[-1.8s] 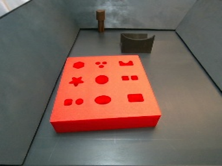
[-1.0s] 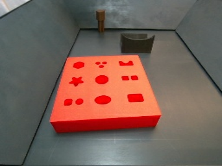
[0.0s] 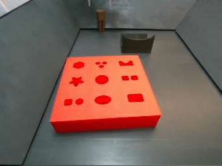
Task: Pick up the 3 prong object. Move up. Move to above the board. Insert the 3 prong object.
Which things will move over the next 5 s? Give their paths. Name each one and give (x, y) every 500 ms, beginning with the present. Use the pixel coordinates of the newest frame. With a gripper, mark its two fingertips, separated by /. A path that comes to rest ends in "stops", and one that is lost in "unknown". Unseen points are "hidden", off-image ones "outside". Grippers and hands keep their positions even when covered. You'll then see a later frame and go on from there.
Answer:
brown three-prong peg: (101, 20) (101, 20) (101, 20) (101, 19) (100, 17) (100, 13) (96, 4) hidden hidden hidden (96, 0)
gripper: (110, 6)/(92, 6) (109, 14)/(93, 13) (105, 16)/(98, 15) (105, 16)/(98, 15) (104, 16)/(97, 15) (105, 7)/(97, 6) outside outside outside outside outside

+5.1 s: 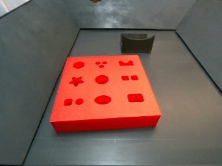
brown three-prong peg: (96, 0) (97, 0) (99, 0) (101, 2) (102, 11) (105, 25) (106, 37) (102, 46) (101, 47) (101, 50) (101, 54)
gripper: outside outside outside outside outside (115, 19)/(100, 20) (114, 31)/(100, 31) (110, 39)/(97, 40) (109, 40)/(95, 40) (107, 40)/(94, 41) (109, 43)/(95, 44)

